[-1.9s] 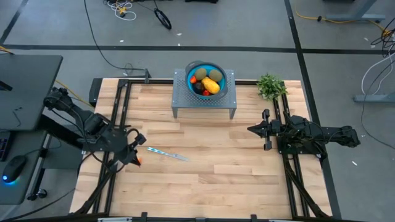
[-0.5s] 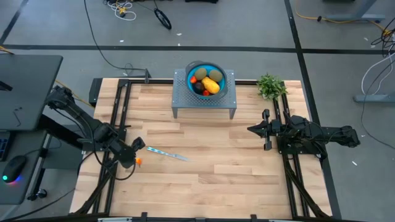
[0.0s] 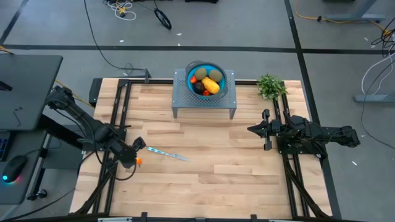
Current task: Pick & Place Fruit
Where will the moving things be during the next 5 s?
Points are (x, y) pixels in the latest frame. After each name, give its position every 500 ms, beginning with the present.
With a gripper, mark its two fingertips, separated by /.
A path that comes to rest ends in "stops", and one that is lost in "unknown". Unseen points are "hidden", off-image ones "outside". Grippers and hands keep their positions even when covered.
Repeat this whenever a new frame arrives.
robot's left gripper: (136, 162)/(136, 162) (136, 161)/(136, 161) (135, 159)/(135, 159) (136, 158)/(136, 158) (134, 160)/(134, 160) (133, 159)/(133, 159) (133, 159)/(133, 159) (133, 159)/(132, 159) (135, 159)/(129, 160) (139, 159)/(127, 162) (141, 162)/(129, 165)

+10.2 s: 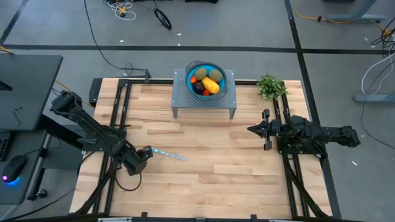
small orange fruit: hidden hidden (142, 157) (147, 151) (155, 144) (157, 140) (157, 131) (159, 120) (162, 114) (172, 106) (182, 104)
robot's left gripper: (143, 161)/(138, 163) (145, 160)/(140, 163) (146, 155)/(141, 159) (151, 150)/(146, 154) (158, 140)/(155, 146) (159, 140)/(156, 146) (160, 126)/(157, 133) (160, 118)/(158, 126) (164, 109)/(163, 117) (173, 103)/(173, 111) (184, 101)/(184, 108)

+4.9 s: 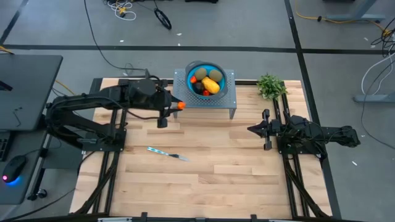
small orange fruit: (181, 105) (185, 97) (185, 81) (185, 76) (194, 74) (202, 69) (203, 63) (204, 66) (205, 71) (205, 73) (205, 75)
robot's left gripper: (182, 102)/(182, 109) (185, 94)/(186, 101) (184, 79)/(187, 85) (185, 74)/(187, 80) (193, 71)/(196, 77) (201, 70)/(204, 75) (202, 58)/(205, 64) (203, 62)/(205, 67) (206, 71)/(208, 76) (205, 71)/(208, 76) (204, 73)/(206, 78)

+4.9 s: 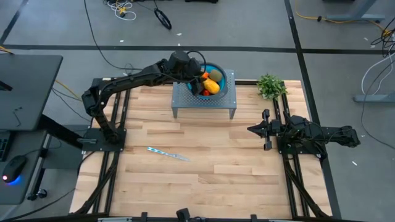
small orange fruit: (205, 75) (205, 75) (207, 81) (207, 81) (206, 89) (204, 93) stops
robot's left gripper: (204, 74)/(206, 78) (204, 74)/(206, 78) (207, 79)/(208, 84) (207, 79)/(208, 84) (206, 79)/(208, 85) (206, 78)/(208, 87) (206, 79)/(207, 86) (206, 81)/(207, 84) stops

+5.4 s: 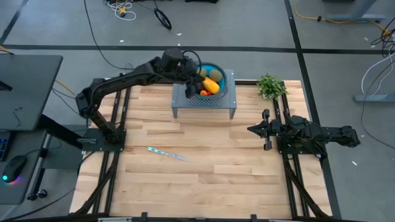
robot's left gripper: (204, 79)/(204, 79) (203, 78)/(203, 78) (207, 87)/(207, 87) (201, 89)/(201, 89) (187, 94)/(187, 94) (177, 100)/(177, 100) (179, 119)/(179, 119) (181, 125)/(181, 125) (185, 137)/(185, 137) (181, 138)/(181, 138) (170, 138)/(170, 138)

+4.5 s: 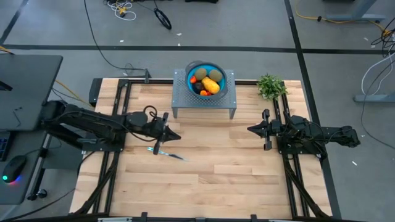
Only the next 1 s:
robot's left gripper: (181, 138)/(181, 138) (170, 138)/(170, 138) (164, 138)/(164, 138)

